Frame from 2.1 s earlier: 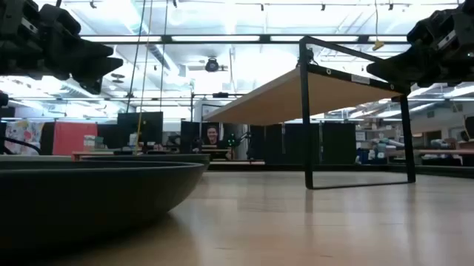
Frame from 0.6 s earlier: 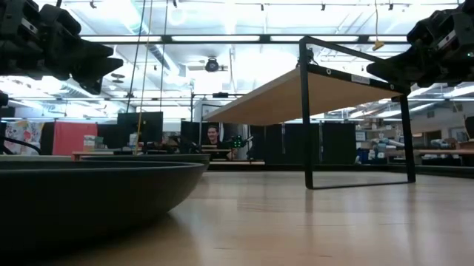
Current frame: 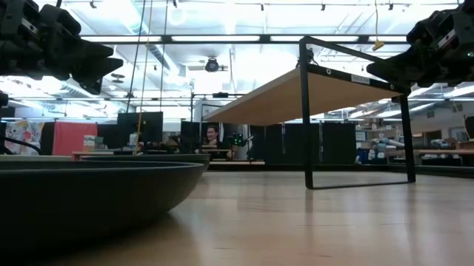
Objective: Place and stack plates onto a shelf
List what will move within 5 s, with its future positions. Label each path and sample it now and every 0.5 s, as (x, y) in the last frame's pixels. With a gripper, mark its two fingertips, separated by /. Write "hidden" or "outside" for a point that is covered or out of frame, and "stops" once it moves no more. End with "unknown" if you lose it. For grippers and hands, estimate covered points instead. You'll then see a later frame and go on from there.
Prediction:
robot's right gripper: (366, 71)/(365, 72) (366, 71)/(365, 72) (367, 66)/(362, 78) (373, 31)/(362, 52) outside/(370, 19) outside outside outside outside outside outside

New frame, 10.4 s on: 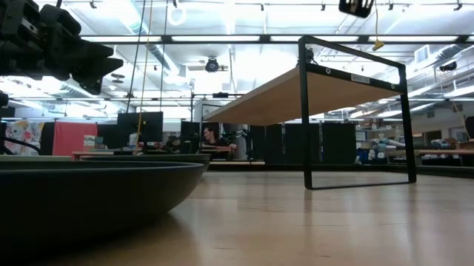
translucent green plate: hidden hidden (317, 62) (317, 75) (318, 75) (315, 78) stops
robot's left gripper: (123, 64)/(113, 53) (123, 64)/(113, 53) (123, 64)/(113, 53) (122, 63)/(113, 53) (122, 64)/(113, 53) (122, 64)/(113, 53) (123, 64)/(113, 53) (123, 64)/(113, 53) (123, 45)/(113, 33) (130, 44)/(126, 33) (130, 86)/(134, 81)
robot's right gripper: outside (315, 33)/(315, 33) (329, 61)/(329, 61) (332, 79)/(332, 80) (334, 81)/(334, 82) (324, 77)/(325, 78) (320, 73)/(323, 80) (320, 75)/(324, 82) (326, 58)/(328, 65) (336, 34)/(337, 42) (332, 47)/(332, 55)

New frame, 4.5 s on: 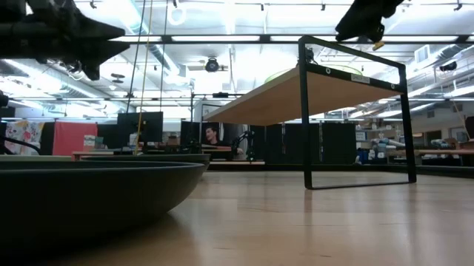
robot's left gripper: (130, 44)/(126, 33) (130, 86)/(134, 81) (125, 126)/(131, 125) (116, 145)/(124, 146) (120, 155)/(127, 156) (123, 164)/(130, 167) (124, 168)/(131, 171) (124, 169)/(131, 171) (126, 170)/(129, 171) (127, 168)/(127, 168) (136, 145)/(136, 145)
robot's right gripper: (336, 34)/(337, 42) (332, 47)/(332, 55) stops

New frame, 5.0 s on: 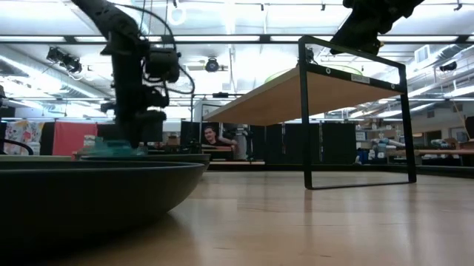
translucent blue plate: (112, 151) (139, 117) (167, 81) (195, 53) (228, 21) (238, 7) (240, 0) (240, 1) (242, 2) (247, 0) (255, 3)
robot's left gripper: (136, 145)/(136, 145) (160, 105)/(160, 105) (184, 66)/(184, 66) (203, 37)/(203, 37) outside outside outside outside outside outside outside
robot's right gripper: (331, 45)/(331, 54) (331, 45)/(331, 54) (331, 45)/(331, 54) (331, 45)/(331, 54) (331, 45)/(331, 54) (313, 16)/(316, 29) outside/(297, 13) outside/(282, 14) (277, 1)/(279, 16) (277, 8)/(278, 14) (278, 10)/(278, 11)

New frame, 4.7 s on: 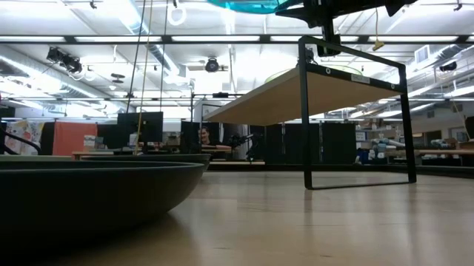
translucent blue plate: (250, 0) (258, 4) (266, 9) (290, 32) (307, 65) (306, 69) (309, 72) stops
robot's right gripper: (277, 9)/(278, 12) (277, 10)/(278, 11) (286, 26)/(286, 26) (323, 47)/(324, 47) (332, 68)/(332, 69) (332, 68)/(332, 70) (330, 66)/(333, 71) (328, 67)/(333, 77) (327, 64)/(334, 79) (328, 63)/(337, 84) (329, 63)/(336, 83)

